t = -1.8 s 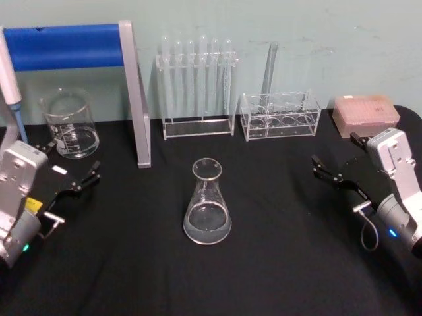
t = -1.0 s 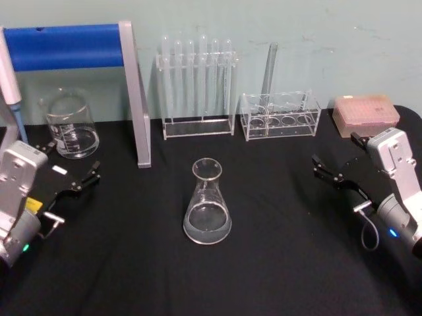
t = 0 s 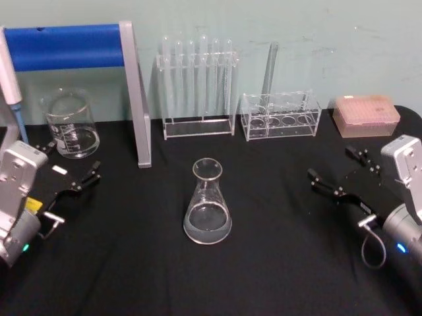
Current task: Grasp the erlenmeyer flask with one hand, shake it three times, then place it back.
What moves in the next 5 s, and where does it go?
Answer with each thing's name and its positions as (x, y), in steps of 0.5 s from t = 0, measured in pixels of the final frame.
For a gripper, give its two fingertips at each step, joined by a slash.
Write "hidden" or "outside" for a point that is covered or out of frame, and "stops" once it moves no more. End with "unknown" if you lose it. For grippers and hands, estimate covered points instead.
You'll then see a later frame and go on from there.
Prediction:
glass erlenmeyer flask: (208, 204) (208, 204) (208, 204) (208, 204) (208, 204) (208, 204) (208, 204) (209, 202) (217, 180) (225, 157) (222, 157)
robot's right gripper: (312, 172)/(348, 151) (277, 198)/(309, 173) (234, 196)/(265, 169) (208, 196)/(237, 167) (193, 190)/(222, 162) (185, 186)/(215, 158) (187, 185)/(214, 159) (194, 178)/(208, 165) (201, 153)/(215, 141) (214, 125)/(229, 114) (214, 125)/(230, 113)

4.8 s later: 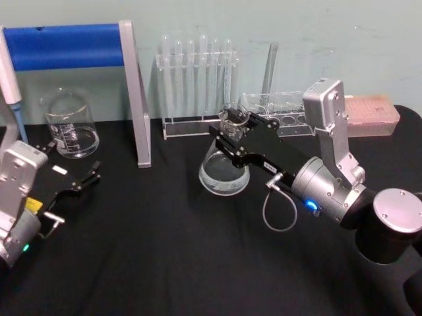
glass erlenmeyer flask: (228, 153) (213, 162) (198, 172) (182, 185) (177, 190) (223, 161) (260, 137) (247, 143) (194, 173) (172, 193) (202, 169)
robot's right gripper: (215, 125)/(230, 113) (214, 125)/(229, 114) (196, 137)/(212, 124) (146, 173)/(160, 156) (160, 160)/(175, 145) (219, 121)/(235, 111) (256, 105)/(273, 96) (238, 111)/(254, 102) (179, 141)/(194, 128) (149, 172)/(163, 156) (187, 136)/(202, 124)

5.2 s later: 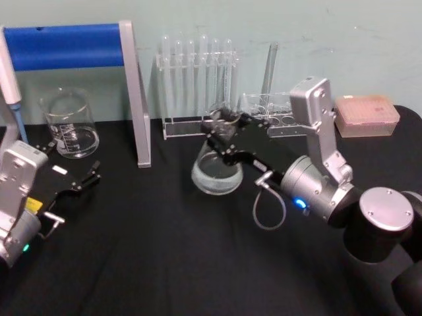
glass erlenmeyer flask: (220, 154) (256, 133) (245, 137) (220, 155) (192, 177) (197, 172) (228, 149) (258, 134) (265, 132) (235, 144) (225, 153)
robot's right gripper: (209, 122)/(225, 111) (246, 104)/(262, 95) (239, 106)/(256, 96) (193, 132)/(208, 120) (166, 157)/(180, 142) (176, 146)/(191, 133) (217, 119)/(233, 108) (253, 102)/(269, 93) (254, 103)/(271, 94) (222, 116)/(239, 106) (205, 128)/(221, 117)

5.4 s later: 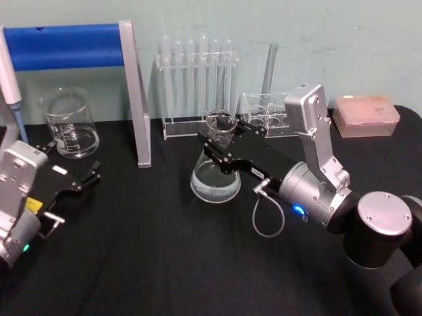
glass erlenmeyer flask: (217, 160) (215, 174) (214, 188) (213, 194) (213, 198) (213, 201) stops
robot's right gripper: (203, 132)/(219, 121) (201, 146)/(217, 135) (198, 162)/(213, 151) (198, 170)/(212, 159) (197, 175)/(211, 164) (197, 176)/(211, 165) (191, 181)/(217, 160) (189, 183)/(220, 158) (205, 200)/(235, 172) (244, 211)/(274, 182) (276, 154)/(314, 134)

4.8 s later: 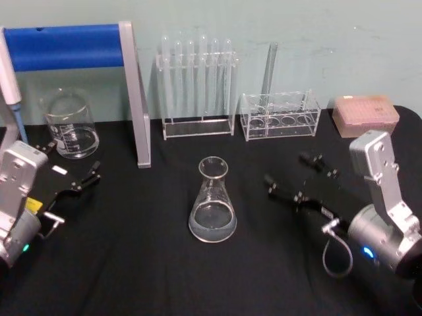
robot's right gripper: (268, 178)/(303, 155) (271, 146)/(309, 127) stops

